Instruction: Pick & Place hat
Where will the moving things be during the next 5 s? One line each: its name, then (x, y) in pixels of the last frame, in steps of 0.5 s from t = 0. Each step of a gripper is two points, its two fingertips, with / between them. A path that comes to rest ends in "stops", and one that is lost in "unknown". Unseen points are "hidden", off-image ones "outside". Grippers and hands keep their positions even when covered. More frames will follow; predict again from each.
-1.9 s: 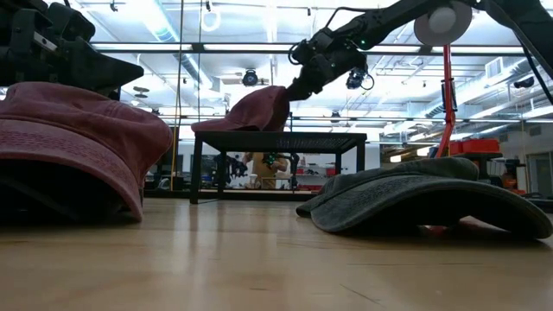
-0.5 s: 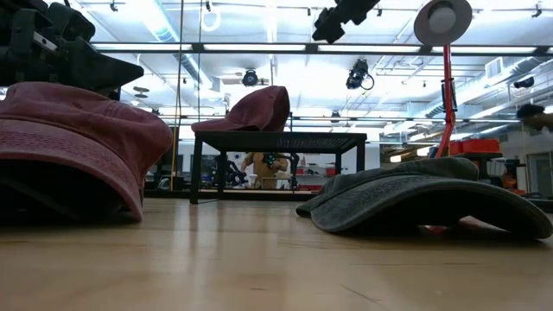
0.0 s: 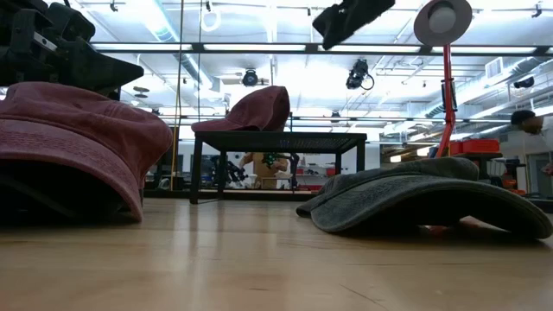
dark green cap: (423, 197) (423, 197) (423, 197) (423, 197) (423, 197) (423, 197) (423, 197) (422, 197) (417, 192) (404, 181) (388, 165)
robot's right gripper: (348, 35)/(328, 51) (379, 79)/(359, 97) (408, 127)/(389, 140) (397, 161)/(383, 168) (395, 184)/(382, 188) (401, 201)/(390, 203) (397, 201)/(391, 202) (394, 202)/(392, 202) (397, 193)/(396, 193) (385, 147)/(385, 147) (369, 100)/(368, 101)

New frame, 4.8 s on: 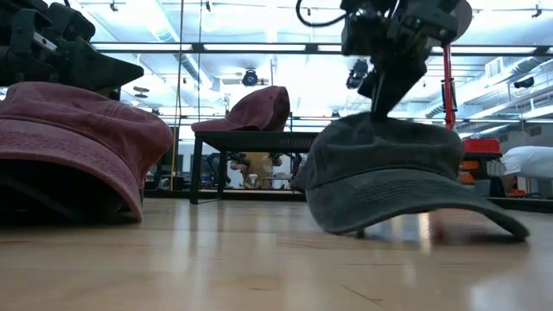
dark green cap: (397, 175) (374, 151) (351, 114) (346, 83) (348, 73) (349, 63) (352, 77) (341, 91) (331, 95) (322, 93) (320, 91)
robot's right gripper: (376, 119)/(375, 119) (367, 81)/(366, 82) (366, 43)/(365, 43) outside outside (362, 16)/(361, 16) (361, 32)/(361, 31) (344, 52)/(343, 52) (328, 57)/(327, 56) (325, 59)/(325, 58) (325, 63)/(325, 62)

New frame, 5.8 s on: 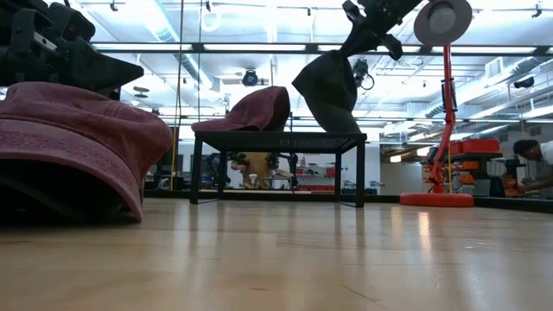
dark green cap: (327, 91) (323, 86) (321, 81) (331, 74) (345, 77) (346, 83) (346, 96) (337, 100) (327, 99) (319, 98) (322, 101)
robot's right gripper: (341, 57)/(340, 56) (339, 61)/(339, 60) (330, 51)/(330, 50) (341, 43)/(340, 43) (354, 43)/(354, 43) (357, 49)/(356, 49) (353, 62)/(353, 62) (335, 68)/(335, 68) (325, 73)/(324, 73) stops

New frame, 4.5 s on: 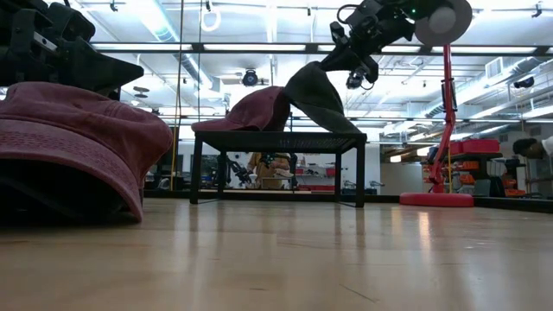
dark green cap: (319, 98) (322, 101) (322, 103) (322, 106) (329, 126) stops
robot's right gripper: (320, 68)/(319, 68) (322, 71)/(321, 70) (319, 72)/(319, 72) (318, 72)/(317, 71) (316, 68)/(313, 63) (315, 65)/(313, 62) (339, 79)/(341, 80) (363, 94)/(365, 96) (390, 97)/(390, 98) (391, 125)/(391, 125) (389, 143)/(389, 143)

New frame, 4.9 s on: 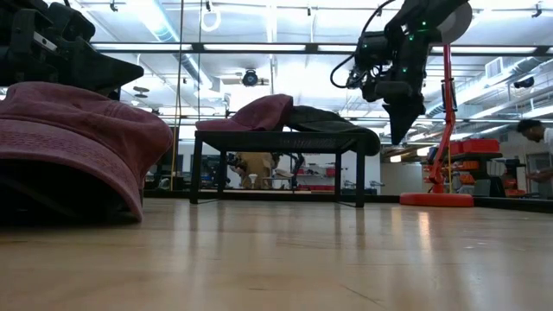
robot's right gripper: (393, 144)/(393, 144) (377, 140)/(377, 140) (383, 140)/(383, 140) (368, 102)/(368, 102) (325, 94)/(325, 94) (308, 99)/(308, 99) (311, 92)/(314, 94) (310, 94)/(316, 100) (311, 102)/(316, 108) (308, 101)/(316, 108) (307, 107)/(315, 114)

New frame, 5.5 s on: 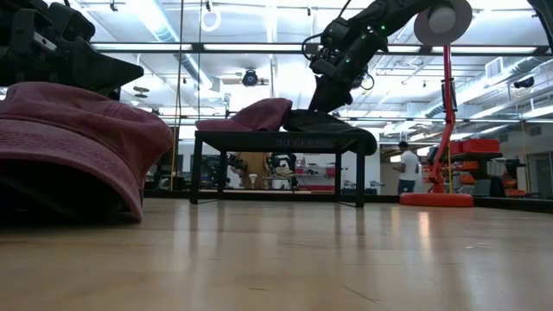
dark green cap: (327, 128) (327, 128) (327, 128) (328, 127) (328, 123) (329, 121) (331, 120) (340, 114) (340, 111) (340, 124) (343, 117)
robot's right gripper: (308, 110)/(314, 116) (311, 113)/(314, 115) (315, 116)/(315, 116) (316, 115)/(316, 115) (315, 109)/(315, 109) (313, 104)/(313, 104) (316, 107)/(316, 107) (328, 89)/(328, 89) (325, 88)/(325, 88) (331, 110)/(331, 110) (333, 99)/(333, 99)

